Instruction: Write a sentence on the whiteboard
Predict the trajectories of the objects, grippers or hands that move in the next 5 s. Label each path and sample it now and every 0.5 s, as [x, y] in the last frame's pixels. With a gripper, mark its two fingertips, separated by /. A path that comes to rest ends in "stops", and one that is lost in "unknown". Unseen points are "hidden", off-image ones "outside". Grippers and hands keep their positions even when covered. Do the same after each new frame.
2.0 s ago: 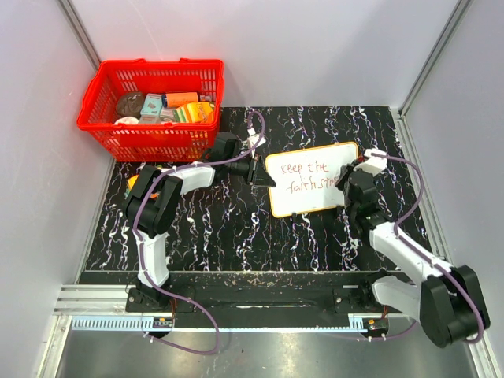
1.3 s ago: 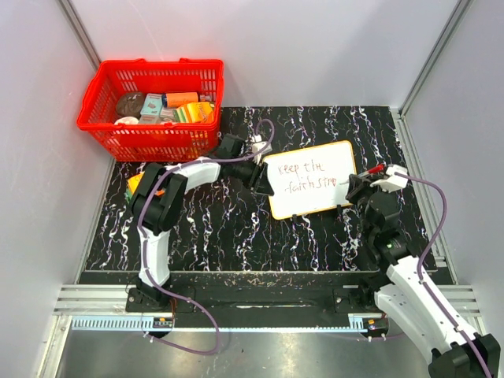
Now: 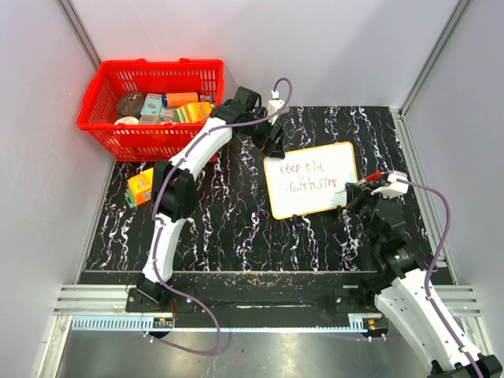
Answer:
yellow-framed whiteboard: [311, 180] [311, 180] [311, 182] [308, 184] [309, 185] [310, 186] [313, 190] stops
red-capped marker: [359, 183] [359, 183] [359, 184] [359, 185] [358, 188] [359, 189] [360, 190] [362, 193] [370, 195] stops
robot's left gripper: [273, 142]/[284, 156] [278, 161]/[284, 169] [279, 171]/[279, 171] [275, 173]/[275, 173] [276, 174]/[276, 174] [278, 179]/[280, 183] [272, 165]/[281, 180] [260, 180]/[286, 191] [283, 243]/[306, 247] [294, 233]/[306, 233] [295, 231]/[299, 231]
robot's right gripper: [350, 184]/[351, 184] [350, 184]/[351, 185] [350, 185]/[351, 185] [350, 187]/[350, 188] [349, 189]/[350, 190] [349, 190]/[350, 190] [350, 190]/[351, 190] [353, 193]/[353, 194] [361, 195]/[362, 195] stops

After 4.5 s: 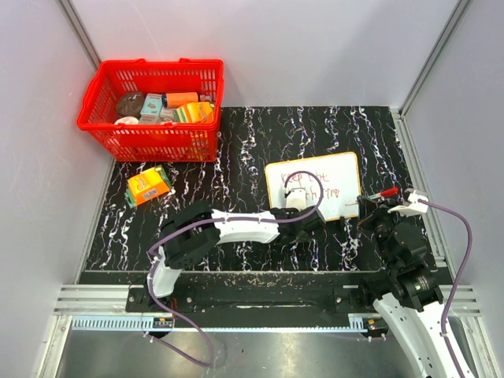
yellow-framed whiteboard: [313, 190] [315, 190] [302, 194] [285, 199] [274, 202] [274, 202] [274, 202] [274, 202] [275, 202] [273, 201] [271, 200]
red-capped marker: [372, 197] [372, 197] [371, 197] [368, 197] [365, 198] [357, 195] [343, 191] [328, 192] [324, 191] [317, 190] [310, 193]
robot's left gripper: [294, 233]/[306, 233] [295, 231]/[299, 231] [283, 231]/[287, 231] [258, 238]/[261, 238] [234, 247]/[256, 247] [216, 237]/[244, 237] [202, 203]/[224, 198] [226, 194]/[239, 195] [239, 195]/[241, 196] [241, 194]/[241, 194] [237, 194]/[237, 195]
robot's right gripper: [362, 197]/[363, 197] [362, 197]/[363, 197] [362, 197]/[362, 197] [359, 197]/[360, 197] [355, 198]/[356, 198] [348, 197]/[349, 197] [334, 194]/[335, 194] [319, 195]/[319, 195] [317, 195]/[318, 195] [313, 191]/[314, 191] [300, 192]/[300, 191]

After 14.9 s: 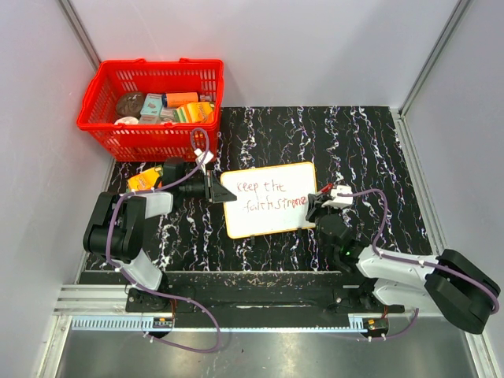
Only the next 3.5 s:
red-capped marker: [318, 194] [318, 198] [314, 198] [310, 196] [315, 191] [321, 199] [323, 218] [324, 234]
robot's left gripper: [235, 197]/[235, 197] [235, 197]/[235, 197] [235, 197]/[235, 197] [235, 197]/[235, 197] [234, 197]/[235, 197] [216, 192]/[232, 196] [189, 196]/[211, 198] [185, 196]/[208, 194]
robot's right gripper: [313, 195]/[314, 195] [313, 198]/[313, 198] [309, 201]/[309, 201] [304, 202]/[305, 202] [310, 189]/[310, 189] [317, 195]/[318, 195] [318, 219]/[319, 219] [316, 231]/[328, 242]

